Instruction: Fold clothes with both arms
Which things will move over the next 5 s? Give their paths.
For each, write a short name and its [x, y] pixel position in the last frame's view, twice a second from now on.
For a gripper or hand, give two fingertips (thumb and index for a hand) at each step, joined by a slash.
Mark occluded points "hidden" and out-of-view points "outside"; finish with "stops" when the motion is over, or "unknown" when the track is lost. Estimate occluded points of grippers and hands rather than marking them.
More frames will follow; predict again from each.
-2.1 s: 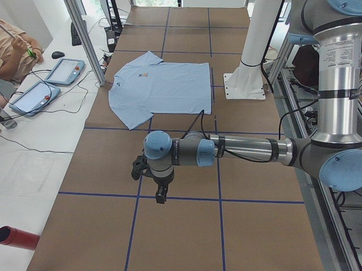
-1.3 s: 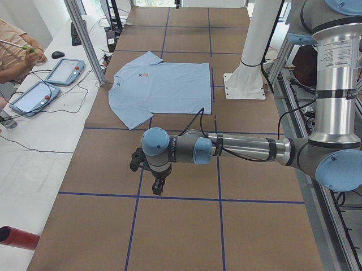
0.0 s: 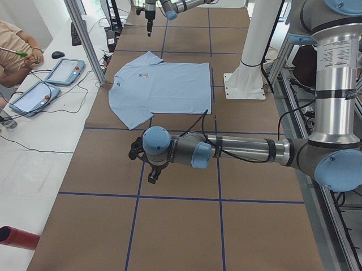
green-handled reacher stick: [5, 49] [5, 43] [5, 36] [6, 30] [8, 30] [10, 30] [12, 32] [15, 35] [19, 32] stops
hand on the left: [31, 56]/[38, 61] [29, 54]/[38, 59] [28, 52]/[37, 58] [27, 50]/[36, 56] [31, 49]/[39, 55] [35, 48]/[41, 53] [38, 49]/[43, 54] [40, 54]/[44, 56] [17, 33]/[18, 32] [3, 19]/[1, 17] [3, 18]/[1, 16]
hand on the right: [37, 58]/[41, 63] [37, 57]/[40, 63] [36, 56]/[39, 62] [35, 55]/[38, 62] [26, 45]/[27, 50] [16, 34]/[15, 38] [10, 28]/[7, 30] [7, 27]/[5, 30] [10, 25]/[7, 27] stops
robot's left gripper: [156, 178]/[165, 159] [155, 178]/[165, 160] [156, 178]/[165, 160] [157, 178]/[166, 160] [157, 179]/[166, 160] [157, 179]/[166, 161] [157, 179]/[166, 161] [157, 179]/[166, 160] [141, 163]/[150, 146] [125, 150]/[132, 134] [130, 131]/[133, 117]
robot's right gripper: [150, 37]/[151, 33] [148, 44]/[149, 41] [150, 51]/[152, 47] [151, 53]/[151, 51] [150, 52]/[150, 51] [149, 52]/[149, 52] [142, 61]/[142, 61] [140, 71]/[140, 70] [142, 74]/[144, 71] [155, 63]/[157, 60] [169, 47]/[170, 46]

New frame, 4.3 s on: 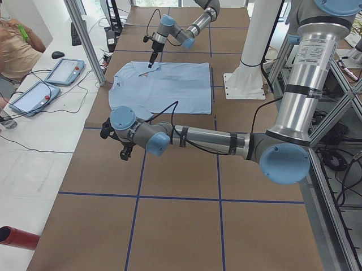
robot's left gripper: [129, 155]/[137, 139] [128, 137]/[132, 122] [132, 127]/[133, 115] [130, 130]/[131, 121] [130, 132]/[131, 124] [130, 126]/[130, 126] [136, 102]/[136, 102] [138, 94]/[138, 93] [139, 92]/[138, 86] [163, 85]/[161, 75] [178, 83]/[176, 72]
robot's right gripper: [150, 68]/[152, 64] [165, 52]/[166, 50] [171, 45]/[172, 43] [172, 44]/[173, 42] [172, 44]/[173, 43] [172, 44]/[173, 43] [172, 44]/[173, 43] [172, 45]/[173, 44] [172, 47]/[173, 45] [181, 54]/[184, 51] [200, 62]/[204, 58]

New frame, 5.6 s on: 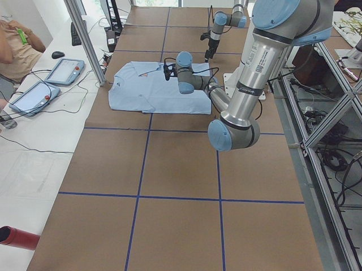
robot's left gripper: [180, 85]/[178, 74] [180, 85]/[178, 74] [180, 87]/[178, 75] [180, 87]/[178, 76] [180, 87]/[178, 76] [190, 90]/[187, 77] [206, 100]/[203, 88] [209, 110]/[205, 99] [210, 114]/[205, 104] [210, 115]/[206, 107] [210, 115]/[207, 110]

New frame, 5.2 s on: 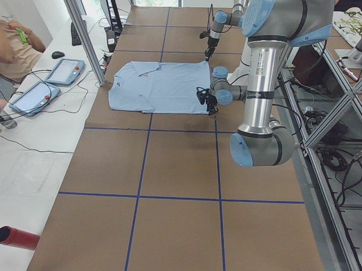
light blue t-shirt: [161, 88] [161, 88] [163, 87] [167, 86] [170, 85] [162, 87] [157, 88] [155, 88] [153, 88] stops
green-handled reacher stick: [21, 34] [21, 34] [22, 34] [23, 33] [24, 30] [27, 16] [29, 16] [44, 32] [59, 48] [68, 60] [67, 64]
hand on the left: outside outside outside outside [17, 27]/[21, 27] [16, 33]/[20, 32] [17, 34]/[21, 34] [18, 36]/[21, 36] stops
hand on the right: [12, 25]/[9, 28] [12, 25]/[9, 28] [12, 24]/[9, 25] [13, 23]/[9, 21] [15, 20]/[10, 16] [22, 10]/[18, 5] [32, 17]/[30, 13] [43, 28]/[43, 26] [54, 39]/[57, 39] [60, 48]/[65, 50] [58, 51]/[63, 53]
robot's left gripper: [210, 115]/[207, 111] [209, 114]/[208, 112] [210, 111]/[210, 111] [215, 101]/[215, 101] [220, 86]/[220, 86] [189, 88]/[189, 88] [160, 101]/[159, 101] [140, 106]/[140, 106] [133, 107]/[133, 107] [133, 111]/[133, 110] [132, 112]/[132, 105]
robot's right gripper: [207, 61]/[207, 61] [206, 61]/[206, 61] [206, 61]/[206, 61] [208, 53]/[208, 53] [207, 45]/[207, 45] [184, 50]/[184, 50] [158, 54]/[158, 54] [146, 58]/[146, 58] [143, 59]/[143, 59] [142, 60]/[143, 60] [142, 57]/[144, 56]

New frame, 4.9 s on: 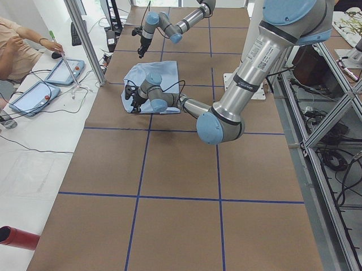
light blue t-shirt: [152, 88] [152, 88] [152, 88] [152, 88] [152, 88] [153, 87] [158, 85] [170, 82] [186, 77] [193, 76] [193, 76]
green-handled reacher stick: [67, 64] [66, 67] [65, 70] [60, 75] [59, 83] [59, 88] stops
hand on the left: [19, 38]/[23, 38] [19, 38]/[23, 38] [18, 39]/[22, 39] [16, 40]/[20, 40] [13, 41]/[17, 41] [10, 39]/[12, 39] [8, 29]/[6, 27] [8, 24]/[5, 21] [10, 23]/[9, 19] [8, 22]/[7, 19] [4, 21]/[1, 19]
hand on the right: [58, 51]/[63, 53] [56, 52]/[61, 55] [53, 55]/[58, 57] [47, 59]/[52, 62] [45, 65]/[50, 68] [41, 65]/[45, 67] [26, 43]/[25, 42] [19, 31]/[16, 28] [19, 27]/[15, 24] [19, 28]/[16, 26] [20, 31]/[17, 32]
robot's left gripper: [132, 113]/[132, 106] [133, 111]/[133, 103] [134, 108]/[134, 101] [134, 109]/[134, 101] [134, 109]/[134, 101] [134, 109]/[134, 101] [134, 108]/[134, 100] [144, 101]/[144, 93] [160, 95]/[159, 86] [178, 93]/[175, 85] [190, 99]/[186, 92]
robot's right gripper: [141, 58]/[142, 57] [155, 55]/[157, 54] [167, 58]/[171, 56] [172, 63]/[176, 60] [173, 64]/[176, 62] [175, 63]/[175, 63] [179, 60]/[179, 60] [206, 55]/[206, 55] [226, 56]/[226, 56] [224, 57]/[226, 56] [201, 56]/[206, 53]

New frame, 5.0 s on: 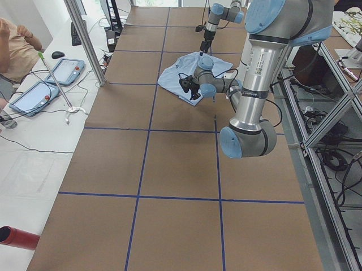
light blue t-shirt: [193, 76] [193, 76] [193, 76] [193, 76] [193, 76] [188, 78] [183, 79] [177, 81] [172, 83] stops
hand on the left: [3, 21]/[1, 19] outside outside outside [3, 23]/[1, 20] [4, 28]/[2, 25] [6, 34]/[3, 31] [7, 38]/[3, 35] outside outside outside
robot's left gripper: [191, 100]/[186, 92] [194, 103]/[189, 96] [196, 105]/[192, 98] [196, 106]/[192, 100] [194, 103]/[194, 103] [192, 102]/[191, 102] [167, 98]/[167, 98] [143, 91]/[143, 90] [134, 92]/[134, 92] [136, 93]/[134, 87] [139, 94]/[137, 88]
robot's right gripper: [201, 56]/[205, 53] [194, 56]/[199, 53] [194, 56]/[199, 54] [194, 56]/[199, 53] [194, 56]/[199, 53] [194, 56]/[198, 53] [194, 56]/[198, 53] [193, 55]/[198, 53] [192, 55]/[197, 53] [191, 59]/[196, 56] [193, 67]/[199, 64]

